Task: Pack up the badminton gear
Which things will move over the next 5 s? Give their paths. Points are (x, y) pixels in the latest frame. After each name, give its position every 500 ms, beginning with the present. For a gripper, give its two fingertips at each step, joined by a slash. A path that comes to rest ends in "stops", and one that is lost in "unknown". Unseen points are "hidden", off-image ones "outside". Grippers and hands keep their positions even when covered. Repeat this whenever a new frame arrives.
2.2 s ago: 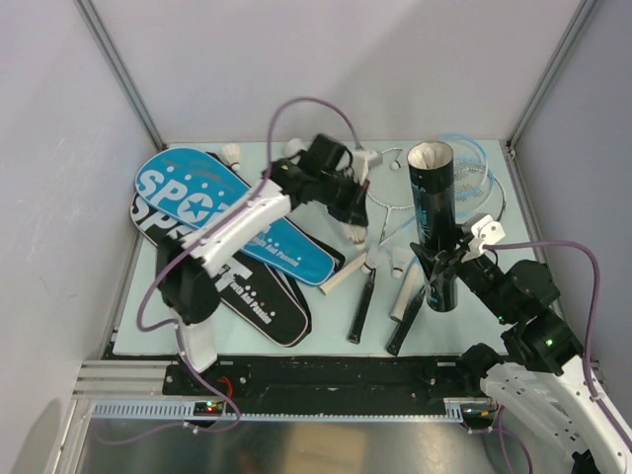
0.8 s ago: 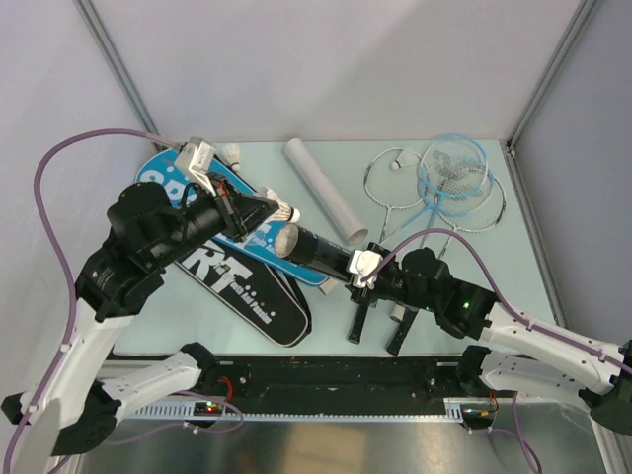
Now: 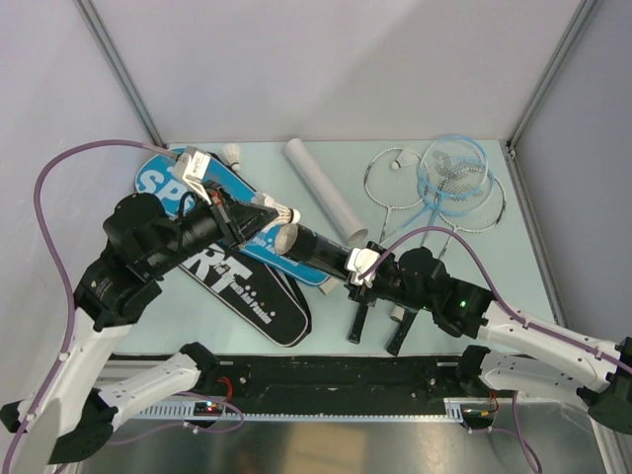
black shuttlecock tube: (350, 266) (350, 266) (353, 258) (346, 262) (341, 262) (340, 260) (338, 261) (338, 263) (337, 264) stops
white feather shuttlecock: (278, 211) (278, 218) (271, 225) (290, 238) hidden (288, 233) (284, 237) stops
robot's left gripper: (277, 211)/(277, 211) (274, 214)/(274, 214) (272, 221)/(272, 221) (298, 235)/(298, 235) (299, 237)/(305, 240) (281, 226)/(295, 233) (265, 218)/(278, 225) (269, 219)/(281, 223) (271, 225)/(271, 225) (280, 227)/(280, 227) (275, 228)/(277, 229)
robot's right gripper: (345, 283)/(355, 256) (346, 283)/(355, 256) (351, 275)/(362, 249) (344, 279)/(353, 253) (338, 281)/(347, 255) (331, 275)/(341, 249) (329, 279)/(338, 252) stops

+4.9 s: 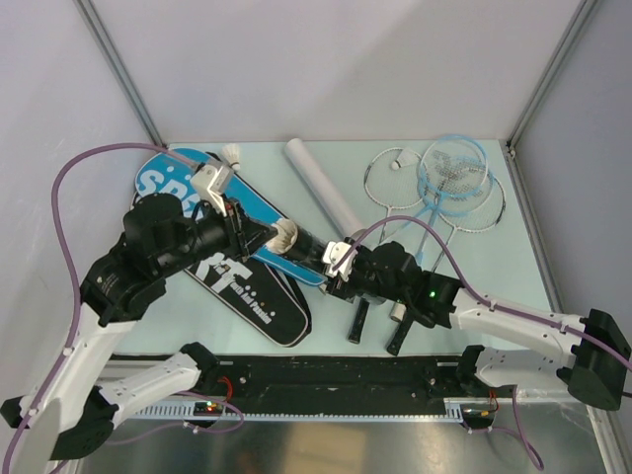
black shuttlecock tube: (333, 263) (332, 264) (331, 264) (333, 263) (348, 262) (361, 263) (367, 265) (368, 261) (370, 254) (376, 253) (381, 254)
white feather shuttlecock: (286, 238) (284, 243) (282, 247) hidden hidden (319, 225) (335, 223) (339, 219) (347, 215) (359, 215) (369, 218)
white feather shuttlecock: (231, 156) (231, 156) (231, 156) (231, 156) (231, 156) (231, 156) (231, 156) (233, 157) (237, 161) (251, 163) (262, 167)
robot's left gripper: (273, 227)/(277, 229) (282, 235)/(282, 235) (290, 249)/(290, 249) (289, 250)/(294, 253) (242, 213)/(265, 222) (209, 165)/(244, 161) (208, 124)/(234, 116) (212, 140)/(232, 129) (225, 154)/(240, 141) (242, 158)/(254, 147) (257, 164)/(273, 155)
robot's right gripper: (326, 280)/(335, 254) (326, 280)/(336, 254) (331, 280)/(340, 254) (336, 276)/(343, 251) (339, 273)/(350, 248) (353, 277)/(368, 251) (356, 280)/(371, 254) (352, 273)/(369, 247) (352, 270)/(370, 244) (359, 270)/(377, 244) (362, 272)/(380, 246)

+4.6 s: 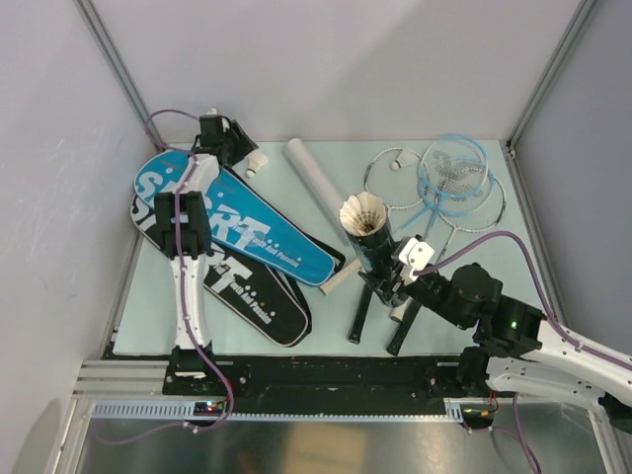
black shuttlecock tube: (378, 253) (382, 255) (382, 257) (381, 259) (391, 260) (401, 260) (406, 261) (406, 263) (392, 265) (390, 265) (389, 269)
white feather shuttlecock: (363, 215) (371, 219) (371, 222) (368, 227) (383, 227) (400, 229) (409, 230) (410, 231) (388, 231) (385, 233) (385, 241)
white feather shuttlecock: (256, 163) (265, 169) (267, 173) (267, 173) (267, 173) (267, 173) (267, 173) (267, 173) (267, 173) (269, 179) (273, 189)
robot's left gripper: (245, 156)/(257, 147) (260, 165)/(276, 157) (264, 174)/(280, 169) (258, 157)/(275, 153) (259, 160)/(277, 156) (258, 170)/(274, 167) (262, 172)/(277, 171) (260, 162)/(278, 157) (253, 170)/(265, 160) (266, 176)/(276, 166) (285, 187)/(297, 181)
robot's right gripper: (360, 270)/(379, 244) (362, 273)/(380, 246) (362, 275)/(380, 248) (364, 277)/(383, 250) (371, 277)/(389, 249) (375, 277)/(394, 249) (378, 278)/(397, 250) (377, 281)/(395, 253) (369, 283)/(388, 255) (365, 284)/(384, 256) (366, 288)/(385, 259)

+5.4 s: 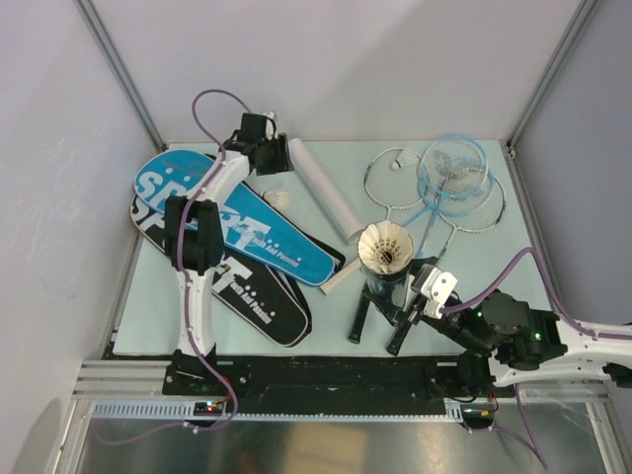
black shuttlecock tube: (388, 274) (385, 276) (385, 276) (386, 277) (386, 277) (389, 271) (391, 266) (400, 251) (398, 242) (394, 237) (388, 240)
white feather shuttlecock: (385, 248) (380, 251) (381, 252) (382, 253) (379, 255) (358, 262) (337, 268) (343, 251) (340, 245) (336, 246) hidden
white feather shuttlecock: (275, 199) (275, 199) (276, 199) (276, 199) (277, 199) (280, 202) (283, 205) (284, 238) (297, 249) (307, 256) (314, 259)
robot's left gripper: (278, 171)/(293, 169) (268, 187)/(284, 190) (265, 194)/(275, 196) (268, 196)/(277, 197) (274, 193)/(274, 193) (269, 146)/(269, 146) (277, 211)/(277, 211) (277, 245)/(277, 245) (292, 258)/(292, 258) (299, 265)/(299, 265) (307, 264)/(307, 264)
robot's right gripper: (362, 289)/(381, 259) (360, 290)/(379, 261) (360, 293)/(379, 263) (361, 293)/(380, 263) (361, 289)/(382, 260) (362, 273)/(383, 248) (382, 268)/(398, 246) (397, 249)/(413, 228) (393, 243)/(406, 222) (387, 237)/(400, 216) (380, 240)/(391, 219)

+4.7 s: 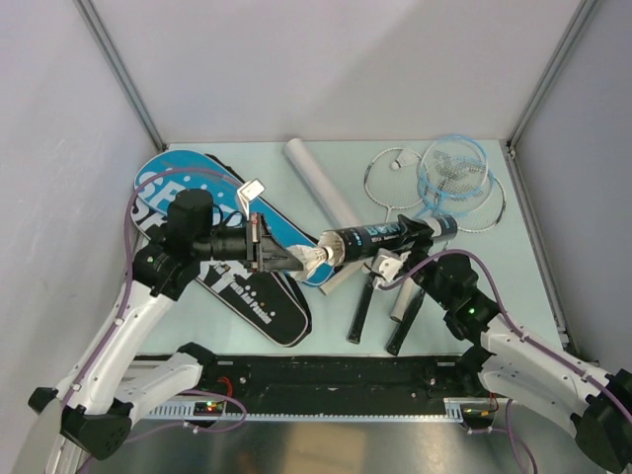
black shuttlecock tube: (391, 237) (385, 242) (381, 246) (382, 244) (382, 244) (383, 243) (383, 244) (383, 245) (381, 249) (379, 253) (376, 255)
white feather shuttlecock: (311, 259) (316, 259) (312, 258) (314, 252) (315, 246) (316, 243) (318, 243) (320, 243) hidden hidden hidden
robot's left gripper: (303, 266)/(303, 266) (310, 264)/(310, 264) (305, 264)/(312, 263) (283, 257)/(296, 260) (285, 243)/(295, 253) (307, 253)/(316, 263) (317, 253)/(318, 253) (325, 251)/(325, 251) (331, 256)/(331, 256) (322, 254)/(322, 254) (334, 261)/(334, 261)
robot's right gripper: (385, 238)/(397, 217) (377, 243)/(387, 222) (375, 247)/(384, 226) (376, 244)/(388, 223) (376, 246)/(388, 224) (377, 246)/(390, 225) (376, 248)/(389, 227) (376, 250)/(388, 228) (377, 254)/(389, 232) (369, 258)/(381, 235) (368, 261)/(379, 238)

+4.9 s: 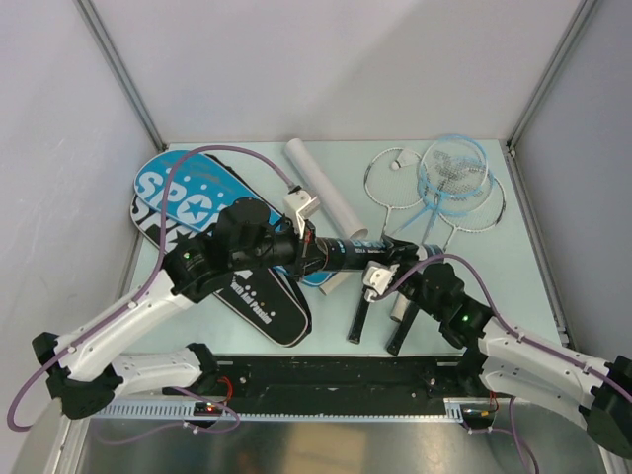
black shuttlecock tube: (377, 256) (374, 254) (388, 240) (420, 232) (425, 233) (424, 235) (423, 237) (419, 237) (393, 248) (375, 263) (380, 254)
clear plastic tube lid: hidden hidden (257, 236) (257, 236) (257, 236) (257, 236) (257, 236) (257, 236) (270, 213) (287, 222) (295, 234)
robot's left gripper: (334, 261)/(334, 261) (313, 241)/(329, 256) (276, 215)/(303, 242) (275, 205)/(308, 218) (246, 197)/(279, 199) (252, 234)/(267, 234) (260, 244)/(270, 244) (265, 241)/(265, 241) (283, 208)/(283, 208) (294, 215)/(294, 215) (306, 238)/(306, 238)
robot's right gripper: (369, 261)/(380, 238) (366, 260)/(378, 237) (380, 252)/(398, 232) (407, 236)/(434, 225) (409, 249)/(436, 239) (404, 249)/(430, 237) (401, 249)/(426, 236) (398, 251)/(422, 237) (379, 262)/(400, 242) (370, 275)/(382, 251) (375, 261)/(387, 238)

